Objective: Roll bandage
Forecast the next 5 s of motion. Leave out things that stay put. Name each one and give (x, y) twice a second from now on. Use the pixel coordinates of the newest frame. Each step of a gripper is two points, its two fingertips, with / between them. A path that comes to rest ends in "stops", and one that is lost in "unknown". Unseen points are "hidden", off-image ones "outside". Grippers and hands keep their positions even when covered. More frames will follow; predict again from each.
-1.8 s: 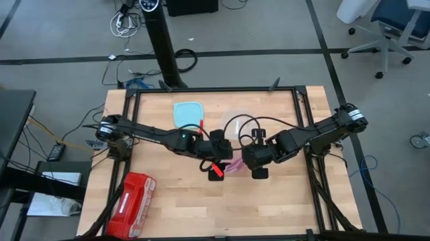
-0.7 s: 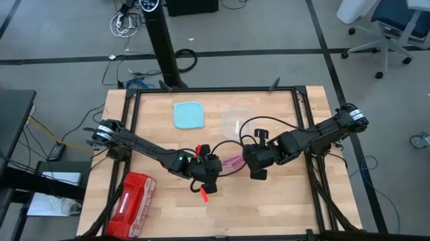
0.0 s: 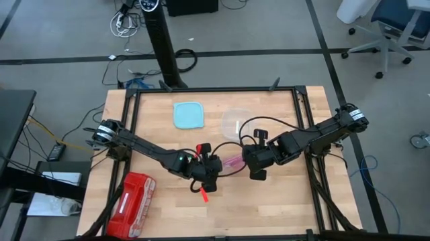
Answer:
pink bandage: (232, 163) (226, 173) (226, 173) (228, 170) (230, 167) (230, 166) (229, 166) (228, 165) (225, 166) (222, 166) (220, 165)
robot's left gripper: (218, 165)/(218, 166) (209, 162)/(209, 162) (208, 160)/(208, 161) (213, 158)/(213, 158) (216, 158)/(216, 159) (217, 158)/(217, 159) (219, 158)/(219, 158) (216, 158)/(217, 159) (212, 163)/(212, 164) (207, 169)/(207, 170) (209, 185)/(209, 186)
robot's right gripper: (247, 154)/(247, 154) (246, 160)/(246, 156) (224, 167)/(224, 159) (214, 164)/(214, 157) (216, 160)/(216, 155) (218, 156)/(218, 156) (224, 156)/(224, 156) (227, 157)/(227, 154) (229, 161)/(229, 158) (225, 164)/(225, 154) (226, 165)/(225, 156)

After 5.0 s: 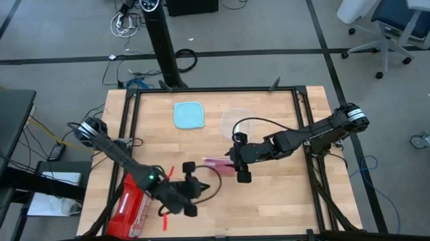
robot's left gripper: (209, 185)/(209, 186) (200, 161)/(200, 161) (195, 157)/(196, 160) (191, 154)/(194, 161) (199, 157)/(202, 165) (207, 161)/(209, 168) (208, 161)/(210, 168) (210, 158)/(212, 166) (210, 158)/(212, 163) (212, 159)/(213, 162) (213, 159)/(214, 160)
robot's right gripper: (226, 165)/(225, 156) (224, 159)/(225, 150) (224, 159)/(224, 150) (223, 159)/(223, 150) (220, 162)/(219, 153) (220, 162)/(220, 153) (220, 163)/(220, 155) (218, 162)/(218, 154) (218, 165)/(216, 157) (215, 162)/(214, 153) (214, 158)/(213, 150)

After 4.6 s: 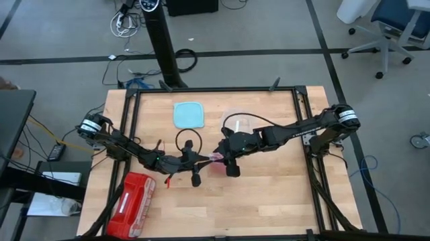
pink bandage: (218, 163) (217, 162) (217, 162) (216, 159) (213, 157) (210, 155) (207, 154) (205, 153) (204, 158) (207, 167) (207, 170)
robot's left gripper: (212, 159)/(213, 161) (214, 159)/(214, 159) (215, 157)/(215, 157) (215, 157)/(215, 157) (214, 155)/(214, 155) (213, 153)/(213, 153) (212, 152)/(212, 152) (208, 150)/(208, 150) (207, 155)/(207, 155) (207, 164)/(207, 164) (208, 169)/(208, 169)
robot's right gripper: (214, 160)/(213, 152) (213, 157)/(213, 149) (214, 154)/(214, 148) (215, 153)/(214, 151) (218, 155)/(218, 154) (220, 158)/(220, 157) (220, 161)/(221, 156) (222, 164)/(222, 159) (226, 167)/(226, 162) (226, 165)/(227, 160) (227, 168)/(228, 163)

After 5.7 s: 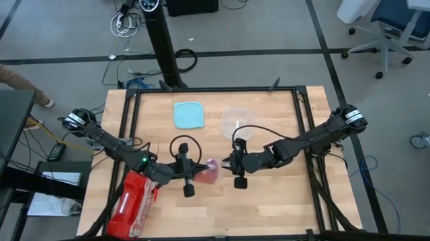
pink bandage: (207, 172) (207, 170) (208, 168) (208, 168) (208, 168) (208, 168) (208, 168) (209, 167) (212, 166) stops
robot's right gripper: (222, 167)/(222, 162) (222, 161)/(222, 157) (222, 161)/(222, 157) (225, 161)/(225, 156) (223, 162)/(224, 157) (223, 162)/(224, 156) (223, 162)/(224, 156) (220, 164)/(221, 158) (215, 158)/(216, 151) (213, 160)/(213, 155) (214, 159)/(214, 157)

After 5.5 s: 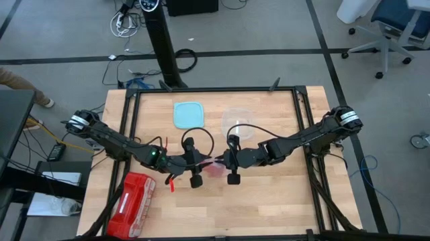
pink bandage: (214, 167) (214, 167) (216, 168) (217, 168) (220, 169) (222, 170) stops
robot's left gripper: (212, 158)/(213, 163) (213, 157)/(215, 163) (217, 160)/(217, 160) (217, 158)/(217, 158) (218, 164)/(218, 164) (218, 163)/(218, 166) (217, 159)/(218, 162) (214, 164)/(215, 168) (215, 163)/(215, 167) (214, 161)/(214, 164) (217, 165)/(218, 168)

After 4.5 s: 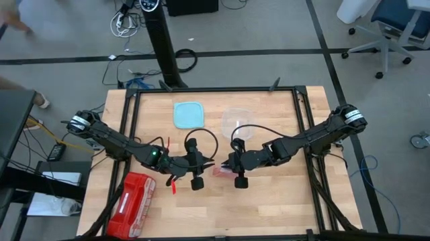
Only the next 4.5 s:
pink bandage: (225, 171) (225, 171) (224, 170) (224, 170) (224, 171) (223, 169) (221, 164) (218, 161) (216, 160) (214, 159)

